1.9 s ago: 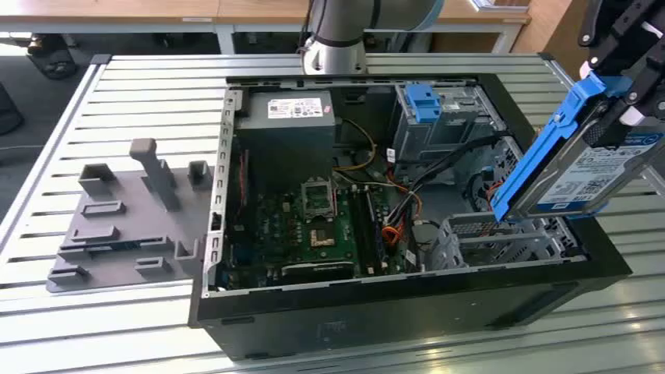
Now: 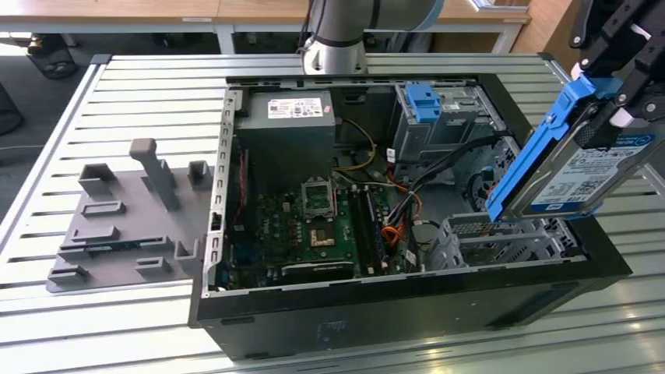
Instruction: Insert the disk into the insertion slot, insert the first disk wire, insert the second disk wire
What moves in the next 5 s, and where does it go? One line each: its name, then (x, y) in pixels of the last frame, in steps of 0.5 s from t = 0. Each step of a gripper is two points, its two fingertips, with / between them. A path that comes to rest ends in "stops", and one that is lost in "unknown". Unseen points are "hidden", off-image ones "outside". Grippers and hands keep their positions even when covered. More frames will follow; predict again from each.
hard disk in blue caddy: (589, 156) (588, 156) (586, 157) (584, 158) (584, 158) (583, 158) (582, 159) (576, 160) (570, 161) (567, 162) (564, 162)
gripper: (568, 116)/(588, 140) (565, 117)/(584, 141) (564, 118)/(583, 142) (565, 118)/(584, 142) (565, 118)/(584, 142) (564, 119)/(583, 143) (562, 120)/(580, 143) (554, 122)/(571, 145) (549, 123)/(566, 147) (546, 125)/(562, 149) (543, 126)/(559, 150)

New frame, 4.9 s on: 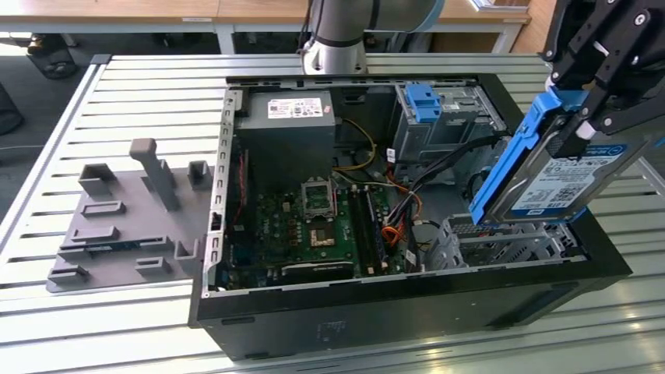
hard disk in blue caddy: (564, 162) (561, 163) (559, 164) (556, 165) (554, 166) (553, 166) (551, 167) (550, 167) (549, 167) (545, 168) (542, 171)
gripper: (544, 126)/(560, 150) (542, 127)/(557, 151) (539, 128)/(555, 152) (535, 129)/(550, 152) (534, 130)/(548, 153) (532, 131)/(547, 155) (531, 132)/(545, 156) (530, 133)/(544, 156) (528, 133)/(542, 156) (525, 134)/(539, 157) (522, 138)/(535, 160)

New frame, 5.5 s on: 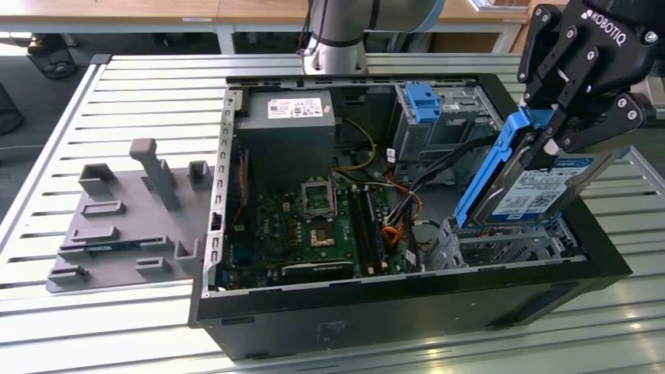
hard disk in blue caddy: (539, 173) (538, 175) (536, 177) (535, 179) (533, 181) (531, 184) (529, 187) (528, 189) (526, 191) (524, 194) (522, 196)
gripper: (520, 140)/(532, 163) (518, 142)/(531, 164) (516, 144)/(529, 166) (515, 146)/(527, 168) (513, 148)/(526, 171) (512, 151)/(524, 174) (510, 154)/(522, 176) (508, 157)/(520, 179) (506, 160)/(518, 182) (504, 163)/(516, 185) (502, 166)/(513, 188)

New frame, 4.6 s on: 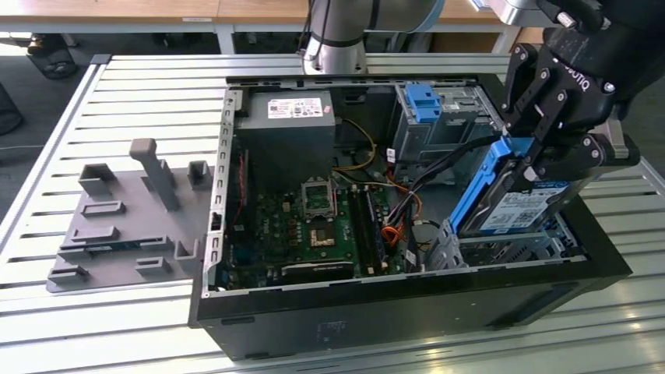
hard disk in blue caddy: (524, 194) (522, 197) (520, 199) (518, 201) (516, 203) (514, 205) (512, 208) (511, 210) (509, 212) (507, 214) (506, 216)
gripper: (504, 163)/(515, 185) (502, 166)/(513, 188) (500, 169)/(511, 191) (499, 172)/(509, 194) (497, 174)/(508, 196) (496, 177)/(506, 198) (494, 179)/(504, 201) (492, 182)/(502, 203) (491, 184)/(500, 206) (489, 187)/(499, 208) (488, 189)/(497, 210)

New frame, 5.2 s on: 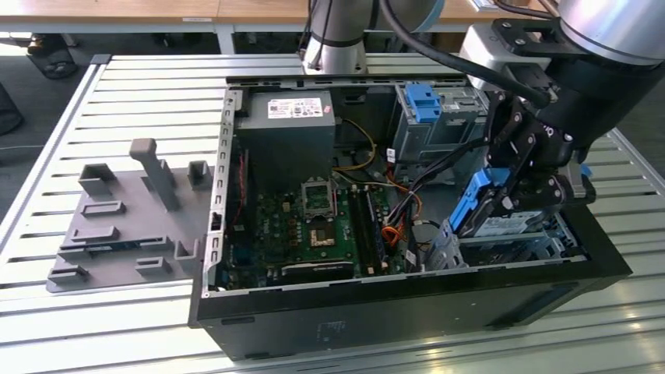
hard disk in blue caddy: (505, 217) (504, 219) (503, 221) (502, 222) (501, 224) (500, 225) (499, 226) (495, 232) (491, 237) (487, 243) (484, 248)
gripper: (487, 190)/(496, 211) (486, 192)/(495, 213) (484, 194)/(493, 216) (483, 196)/(492, 217) (482, 198)/(491, 219) (481, 199)/(490, 220) (481, 201)/(489, 222) (480, 202)/(488, 223) stops

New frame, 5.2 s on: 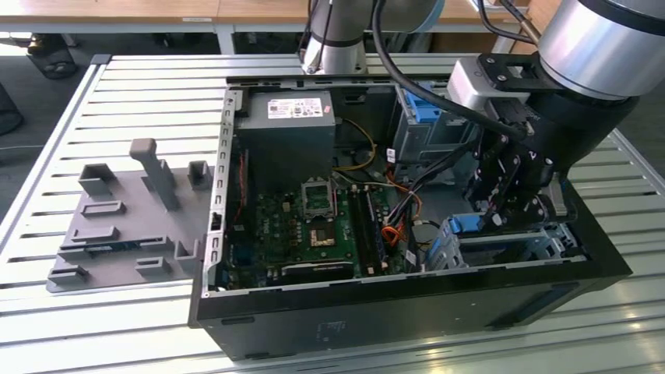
gripper: (478, 201)/(488, 227) (478, 203)/(487, 225) (481, 211)/(484, 218) (482, 214)/(482, 216) (482, 214)/(482, 216) (482, 214)/(482, 216) (485, 214)/(485, 216) (488, 214)/(489, 216) (491, 214)/(492, 215) stops

